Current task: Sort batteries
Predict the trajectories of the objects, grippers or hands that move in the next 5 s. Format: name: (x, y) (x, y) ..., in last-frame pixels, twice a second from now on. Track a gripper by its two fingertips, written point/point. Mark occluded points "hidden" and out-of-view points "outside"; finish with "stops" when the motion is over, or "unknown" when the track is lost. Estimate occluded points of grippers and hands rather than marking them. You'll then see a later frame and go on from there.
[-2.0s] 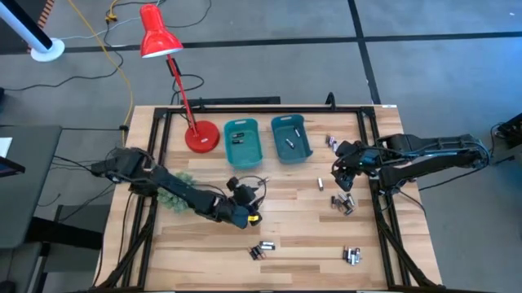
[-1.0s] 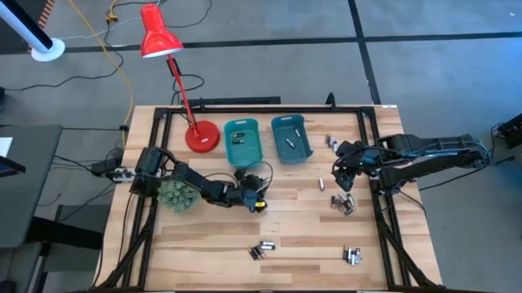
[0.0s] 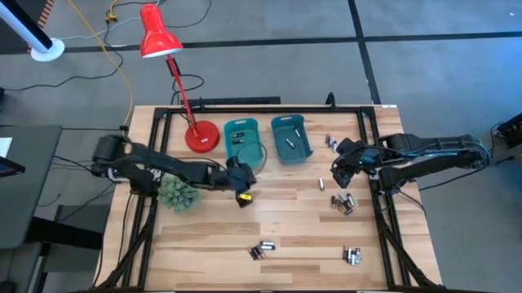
robot's left gripper: (256, 178)/(256, 180) (234, 142)/(235, 144) (241, 132)/(241, 133) (243, 148)/(243, 149) (246, 144)/(246, 151) (245, 133)/(246, 141) (244, 124)/(245, 132) (243, 124)/(245, 133) (244, 125)/(245, 133) (246, 123)/(247, 131) (248, 121)/(250, 129)
robot's right gripper: (331, 171)/(336, 164) (323, 168)/(328, 162) (323, 163)/(329, 158) (323, 156)/(330, 153) (324, 154)/(331, 151) (321, 159)/(329, 156) (320, 179)/(329, 176) (318, 187)/(325, 183) (320, 187)/(320, 187) (325, 178)/(325, 178) (314, 137)/(314, 136)

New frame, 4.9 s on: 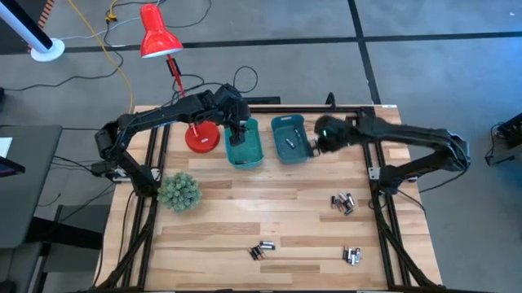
silver battery: (290, 143) (290, 143) (290, 143) (290, 143) (290, 143) (287, 149) (284, 157) stops
robot's left gripper: (248, 121)/(250, 129) (247, 124)/(249, 132) (234, 123)/(238, 131) stops
robot's right gripper: (317, 145)/(317, 145) (295, 128)/(296, 128) (290, 139)/(291, 138) (289, 140)/(291, 138) (288, 140)/(292, 138) (288, 139)/(293, 136) (302, 126)/(307, 123) (331, 140)/(336, 140) (332, 147)/(338, 147) (334, 150)/(337, 150) (341, 146)/(341, 146)

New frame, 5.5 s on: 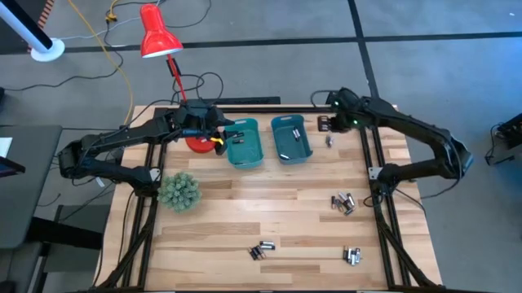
robot's left gripper: (235, 124)/(238, 132) (234, 126)/(237, 135) (235, 132)/(237, 141) (236, 136)/(238, 145) (237, 145)/(238, 155) (238, 158)/(240, 168) (235, 168)/(236, 177) (230, 171)/(231, 180) (225, 172)/(227, 181) (222, 169)/(223, 179) (212, 169)/(214, 178)
robot's right gripper: (328, 128)/(328, 128) (294, 125)/(294, 125) (290, 140)/(291, 139) (288, 142)/(292, 139) (292, 132)/(296, 129) (329, 132)/(334, 130) (330, 137)/(335, 136) (324, 142)/(329, 141) (324, 144)/(325, 144) (328, 138)/(328, 138) (290, 121)/(290, 121)

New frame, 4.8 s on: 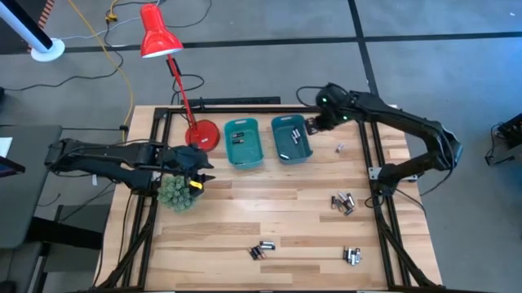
robot's right gripper: (311, 127)/(312, 127) (257, 128)/(257, 128) (252, 146)/(252, 146) (252, 149)/(252, 149) (251, 149)/(252, 148) (251, 134)/(254, 132) (309, 105)/(313, 103) (342, 132)/(346, 132) (340, 143)/(343, 144) (336, 145)/(340, 146) (336, 138)/(343, 140)

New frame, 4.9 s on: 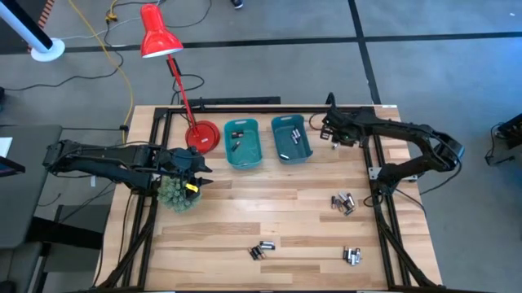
silver battery: (336, 145) (335, 145) hidden hidden hidden hidden hidden (289, 148) (287, 149) (284, 151) (283, 152)
robot's left gripper: (212, 172)/(213, 181) (212, 172)/(213, 181) (212, 172)/(213, 181) (213, 170)/(213, 179) (212, 169)/(213, 179) (212, 169)/(213, 179) (212, 169)/(213, 179) (212, 169)/(213, 179) (213, 169)/(213, 179) (213, 169)/(213, 179) (227, 188)/(226, 198)
robot's right gripper: (337, 139)/(342, 141) (332, 142)/(341, 145) (333, 148)/(333, 148) (333, 145)/(334, 145) (304, 126)/(305, 126) (287, 145)/(288, 144) (287, 150)/(289, 148) (287, 150)/(291, 148) (290, 133)/(294, 131) (309, 155)/(313, 151) (310, 200)/(313, 196)

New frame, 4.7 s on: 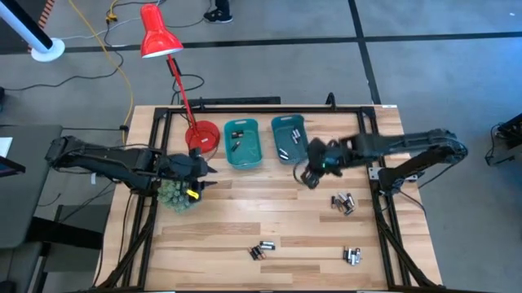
robot's left gripper: (217, 173)/(217, 183) (234, 202)/(233, 213) (247, 242)/(243, 252) (249, 251)/(244, 261) (250, 247)/(245, 256) stops
robot's right gripper: (305, 171)/(309, 166) (319, 214)/(321, 210) (322, 221)/(324, 216) stops

